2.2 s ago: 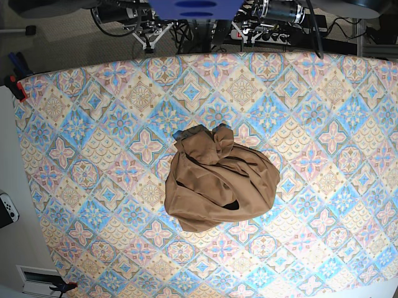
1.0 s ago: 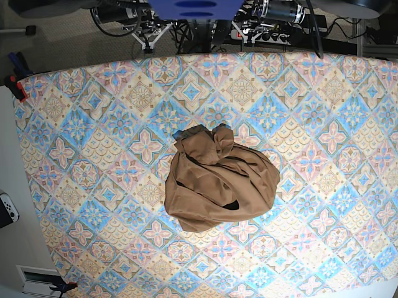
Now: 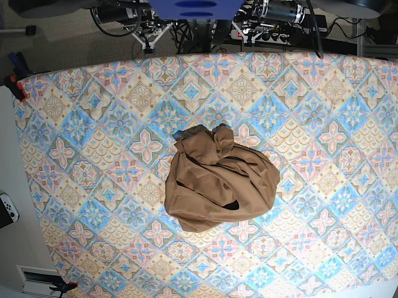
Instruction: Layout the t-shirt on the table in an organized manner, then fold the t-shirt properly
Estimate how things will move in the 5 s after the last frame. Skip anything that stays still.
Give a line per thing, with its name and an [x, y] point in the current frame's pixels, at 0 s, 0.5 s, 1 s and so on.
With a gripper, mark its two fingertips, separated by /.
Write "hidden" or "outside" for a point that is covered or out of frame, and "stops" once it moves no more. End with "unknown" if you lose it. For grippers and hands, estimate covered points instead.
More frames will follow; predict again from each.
robot's left gripper: [241, 28]/[241, 28] [241, 28]/[241, 28] [241, 26]/[241, 26] [248, 26]/[248, 26] [262, 30]/[262, 30] [268, 25]/[268, 25] [274, 35]/[274, 35] [277, 34]/[277, 34] [283, 45]/[283, 45] [283, 75]/[283, 75] [281, 95]/[281, 95]
robot's right gripper: [152, 28]/[152, 28] [152, 28]/[152, 28] [152, 28]/[152, 28] [134, 36]/[134, 36] [130, 28]/[130, 28] [126, 23]/[126, 23] [124, 16]/[124, 16] [92, 36]/[92, 36] [85, 45]/[85, 45] [90, 73]/[90, 73] [117, 77]/[117, 77]

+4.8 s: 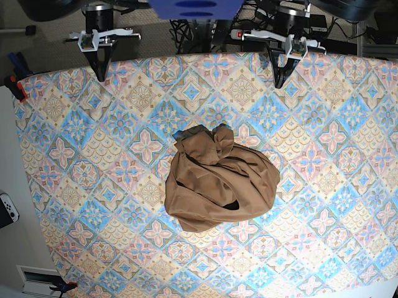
brown t-shirt: [218, 180] [218, 180] [218, 180] [218, 180] [218, 180] [218, 180] [217, 180] [212, 181] [183, 179] [159, 177] [159, 177]
robot's left gripper: [281, 91]/[281, 91] [286, 104]/[286, 104] [300, 124]/[300, 124] [300, 125]/[300, 125] [300, 125]/[300, 125] [300, 125]/[300, 125] [300, 125]/[300, 125] [299, 123]/[299, 123] [299, 124]/[299, 124] [279, 140]/[266, 136] [252, 165]/[233, 156]
robot's right gripper: [101, 77]/[101, 77] [117, 95]/[117, 95] [148, 120]/[135, 123] [189, 146]/[171, 153] [190, 173]/[172, 181] [189, 150]/[173, 157] [187, 149]/[174, 154] [159, 176]/[158, 176] [67, 199]/[66, 199] [58, 184]/[57, 184] [59, 179]/[58, 178]

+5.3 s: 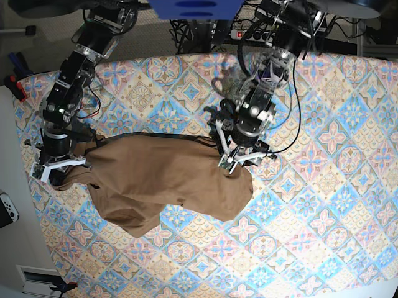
brown t-shirt: [159, 177] [152, 177] [149, 176] [159, 176] [169, 175] [175, 175] [177, 175] [178, 175] [178, 175] [177, 180] [180, 199]
robot's left gripper: [240, 169]/[223, 160] [209, 174]/[208, 173] [215, 180]/[214, 179] [252, 200]/[251, 200] [239, 214]/[234, 210] [251, 230]/[235, 220] [283, 186]/[262, 178] [267, 179]/[248, 170] [248, 173]/[240, 167] [276, 184]/[275, 183] [312, 224]/[311, 223]
robot's right gripper: [59, 176]/[58, 175] [61, 170]/[60, 170] [61, 171]/[60, 171] [62, 172]/[61, 171] [78, 162]/[78, 162] [78, 162]/[77, 162] [79, 162]/[78, 162] [85, 165]/[85, 164] [86, 165]/[85, 164] [85, 165]/[85, 165] [68, 200]/[67, 199]

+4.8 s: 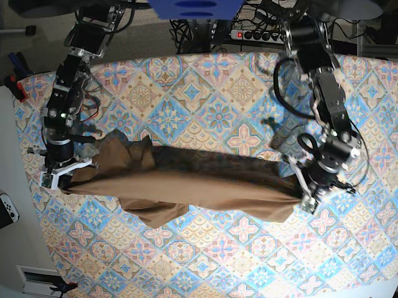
brown t-shirt: [177, 186] [184, 217] [194, 238] [188, 238] [182, 238] [190, 228] [211, 187] [216, 168] [218, 157] [219, 155] [220, 153]
robot's left gripper: [301, 200]/[300, 200] [309, 257]/[308, 256] outside outside outside [309, 225]/[308, 225] [312, 155]/[311, 154] [323, 128]/[322, 128] [324, 111]/[323, 110] [327, 103]/[319, 98] [330, 104]/[317, 95]
robot's right gripper: [69, 179]/[68, 178] [56, 232]/[55, 231] [73, 273]/[72, 273] outside outside [99, 220]/[98, 220] [117, 142]/[116, 142] [103, 127]/[102, 126] [96, 120]/[95, 119] [97, 116]/[96, 116] [101, 119]/[92, 117]

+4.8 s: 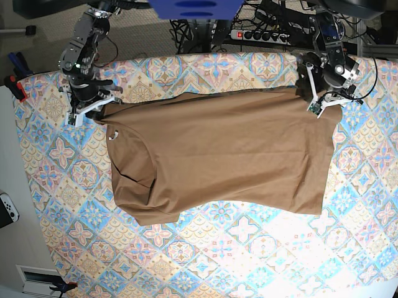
brown t-shirt: [220, 153] [220, 153] [220, 153] [220, 153] [214, 166] [202, 189] [190, 238] [185, 212] [199, 211] [213, 221] [211, 222]
robot's left gripper: [330, 104]/[317, 95] [330, 103]/[317, 94] [323, 97]/[322, 97] [320, 102]/[319, 102] [335, 135]/[334, 135] [340, 200]/[339, 200] [356, 282]/[355, 282] [345, 256]/[344, 256] [371, 271]/[370, 271] [357, 263]/[356, 263] [356, 260]/[355, 260]
robot's right gripper: [101, 112]/[94, 110] [101, 118]/[93, 115] [106, 108]/[105, 108] [99, 117]/[98, 116] [94, 127]/[93, 127] [84, 184]/[83, 184] [47, 256]/[46, 256] [30, 238]/[29, 237] [56, 255]/[55, 255] [68, 281]/[67, 281] [71, 295]/[70, 295]

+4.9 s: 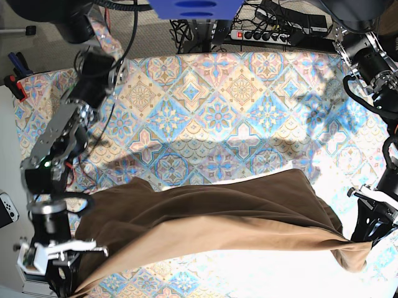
brown t-shirt: [213, 222] [206, 220] [200, 214] [198, 212] [203, 212] [206, 212] [209, 212] stops
robot's left gripper: [356, 261]/[355, 260] [351, 249]/[350, 249] [344, 233]/[343, 233] [343, 229]/[342, 229] [329, 234]/[328, 234] [342, 221]/[341, 221] [342, 216]/[341, 215] [328, 231]/[327, 231] [327, 255]/[326, 255] [321, 231]/[320, 231] [333, 228]/[323, 228]
robot's right gripper: [70, 293]/[69, 293] [63, 287]/[62, 287] [59, 277]/[58, 276] [62, 275]/[61, 275] [71, 278]/[70, 277] [66, 271]/[65, 271] [70, 264]/[69, 264] [102, 271]/[102, 271] [128, 277]/[127, 277] [138, 255]/[131, 255] [152, 250]/[122, 253]

